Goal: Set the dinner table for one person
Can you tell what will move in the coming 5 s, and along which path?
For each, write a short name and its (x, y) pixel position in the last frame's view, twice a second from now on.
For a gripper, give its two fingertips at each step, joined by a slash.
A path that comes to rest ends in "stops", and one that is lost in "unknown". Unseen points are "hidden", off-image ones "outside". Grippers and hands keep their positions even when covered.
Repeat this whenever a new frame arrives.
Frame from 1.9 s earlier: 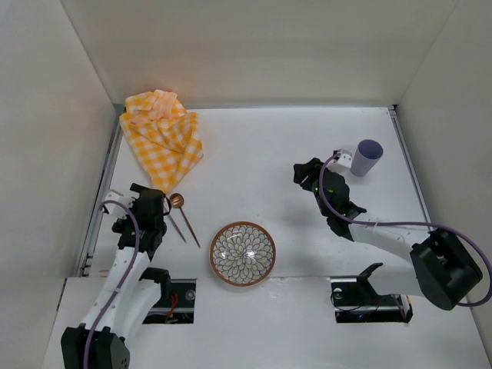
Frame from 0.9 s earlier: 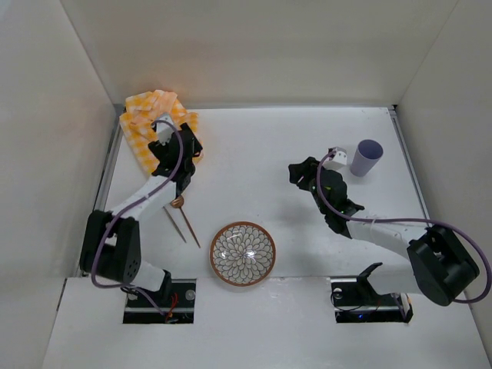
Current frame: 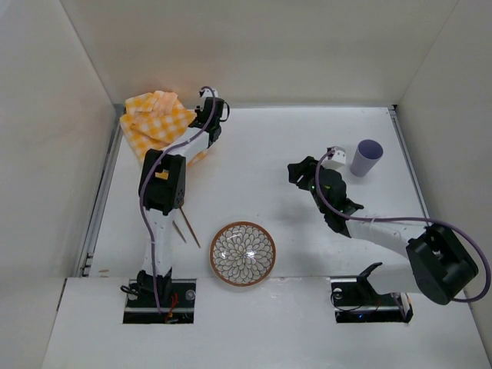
yellow checkered cloth: (165, 138) (218, 138) (222, 140) (223, 141) (222, 141) (214, 145) (209, 147) (209, 146) (221, 152) (236, 158) (239, 160)
robot's left gripper: (205, 127)/(210, 127) (260, 121)/(264, 120) (248, 120)/(264, 118) (248, 98)/(266, 98) (254, 120)/(259, 120) (240, 129)/(244, 128) (242, 140)/(245, 139) (232, 136)/(235, 134) (232, 141)/(247, 136) (264, 124)/(284, 122) (258, 139)/(277, 139)
robot's right gripper: (290, 164)/(301, 167) (295, 160)/(306, 164) (303, 157)/(315, 163) (300, 159)/(312, 165) (292, 163)/(305, 168) (260, 174)/(275, 176) (230, 185)/(244, 185) (234, 182)/(234, 182) (267, 187)/(267, 187) (277, 192)/(277, 192) (277, 193)/(277, 193)

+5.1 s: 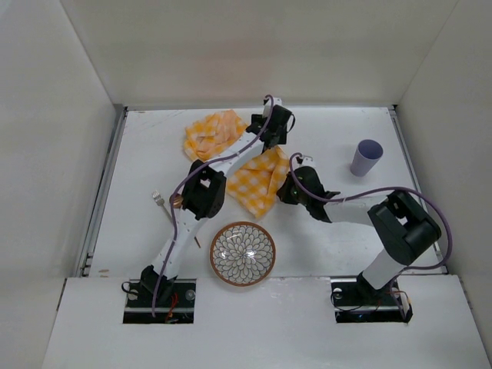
yellow checkered cloth: (239, 160) (239, 161) (233, 161) (230, 158) (233, 155) (233, 150) (235, 124) (238, 110) (247, 145) (251, 163) (251, 165)
robot's left gripper: (259, 138)/(277, 139) (260, 142)/(276, 143) (260, 146)/(263, 146) (256, 130)/(258, 130) (250, 133)/(253, 133) (250, 134)/(253, 133) (217, 84)/(219, 83) (194, 112)/(197, 111) (196, 184)/(198, 182) (201, 188)/(204, 186) (187, 186)/(198, 180)
robot's right gripper: (277, 192)/(277, 192) (277, 190)/(278, 190) (270, 190)/(283, 192) (256, 203)/(258, 204) (275, 187)/(288, 191) (266, 200)/(267, 200) (284, 108)/(284, 108) (291, 131)/(291, 131) (280, 201)/(280, 201) (294, 198)/(311, 197) (298, 192)/(307, 196)

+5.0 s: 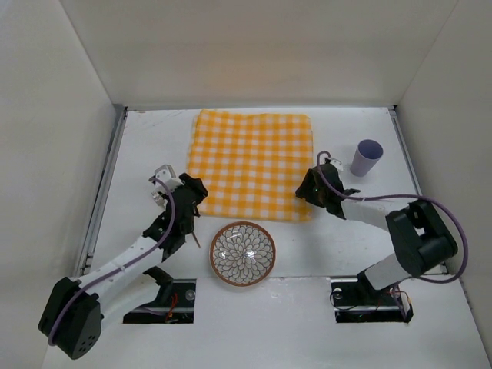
yellow checkered cloth: (251, 165) (251, 160) (260, 160) (261, 161) (261, 163) stops
flower-patterned plate: (242, 254) (242, 254) (242, 254) (242, 254) (242, 254) (242, 254) (242, 254) (241, 254) (244, 243) (253, 173) (258, 160)
robot's left gripper: (187, 186)/(198, 179) (192, 195)/(203, 190) (198, 196)/(207, 193) (199, 192)/(201, 191) (200, 197)/(202, 196) (195, 194)/(203, 190) (202, 197)/(210, 193) (202, 208)/(209, 205) (193, 184)/(204, 179) (181, 178)/(190, 169) (190, 182)/(200, 174)
robot's right gripper: (297, 191)/(309, 196) (308, 178)/(308, 178) (318, 173)/(318, 173) (315, 185)/(315, 185) (316, 183)/(316, 183) (315, 179)/(327, 187) (265, 236)/(279, 232) (260, 250)/(267, 248) (265, 241)/(265, 241) (274, 162)/(274, 162) (280, 166)/(280, 166)

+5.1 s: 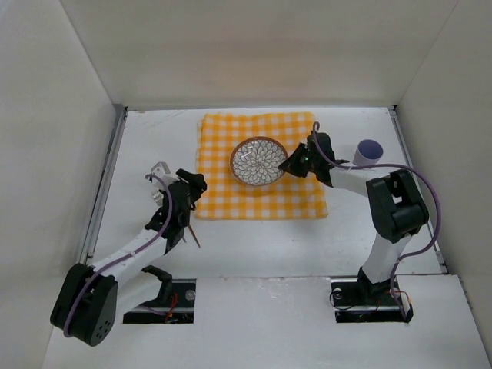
flower-patterned plate: (259, 161) (261, 171) stops
purple cup: (367, 158) (367, 158) (367, 158) (367, 158) (367, 158) (361, 158) (324, 112) (308, 125) stops
robot's left gripper: (190, 183)/(200, 175) (194, 185)/(204, 177) (206, 186)/(216, 181) (227, 187)/(234, 186) (226, 185)/(233, 183) (226, 185)/(234, 183) (226, 186)/(234, 185) (225, 186)/(233, 184) (223, 185)/(232, 183) (212, 182)/(223, 179) (187, 197)/(194, 194)
robot's right gripper: (280, 167)/(280, 167) (276, 174)/(282, 179) (294, 166)/(300, 169) (376, 135)/(385, 142) (375, 154)/(384, 160) (377, 159)/(377, 159) (343, 109)/(343, 109) (321, 120)/(321, 120) (314, 122)/(322, 124) (321, 102)/(334, 105) (297, 167)/(298, 167)

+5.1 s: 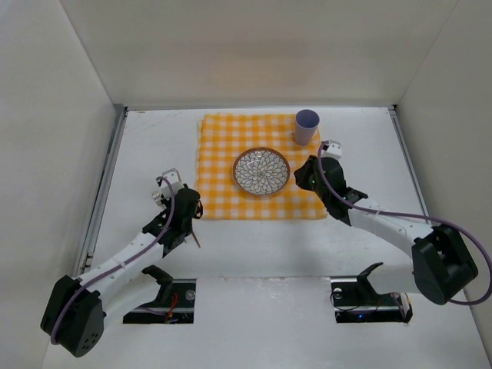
copper spoon: (184, 218) (184, 217) (184, 217) (218, 178) (288, 163) (302, 170) (301, 176) stops
robot's left gripper: (184, 202)/(191, 199) (183, 221)/(190, 219) (184, 220)/(187, 218) (213, 178)/(217, 178) (289, 164)/(292, 164) (302, 171)/(305, 170) (300, 179)/(303, 178) (293, 179)/(303, 177) (204, 173)/(215, 168) (165, 218)/(173, 211) (169, 219)/(172, 216)
robot's right gripper: (296, 171)/(297, 172) (294, 176)/(296, 177) (292, 176)/(296, 177) (301, 172)/(314, 176) (320, 165)/(339, 176) (327, 163)/(345, 175) (328, 169)/(335, 174) (329, 172)/(329, 172) (321, 173)/(321, 173) (312, 178)/(313, 179) (309, 178)/(311, 179)

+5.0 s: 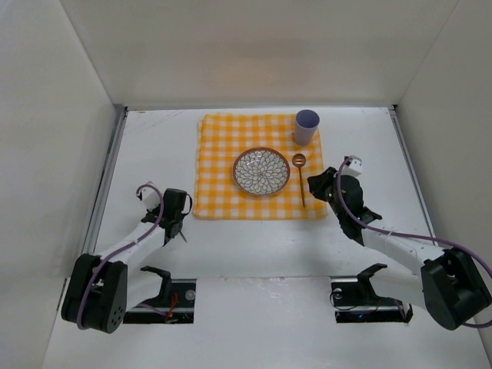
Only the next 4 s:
silver fork: (169, 216) (190, 199) (215, 179) (220, 179) stops
robot's left gripper: (169, 219)/(172, 216) (185, 195)/(188, 194) (215, 181)/(218, 181) (219, 179)/(222, 179) (218, 182)/(222, 182) (204, 175)/(231, 174) (164, 190)/(190, 177) (153, 212)/(172, 191) (158, 213)/(178, 193)
robot's right gripper: (309, 178)/(311, 179) (309, 177)/(312, 178) (306, 178)/(311, 179) (303, 179)/(308, 181) (302, 179)/(307, 181) (300, 178)/(310, 181) (315, 170)/(328, 177) (317, 173)/(335, 185) (316, 174)/(334, 185)

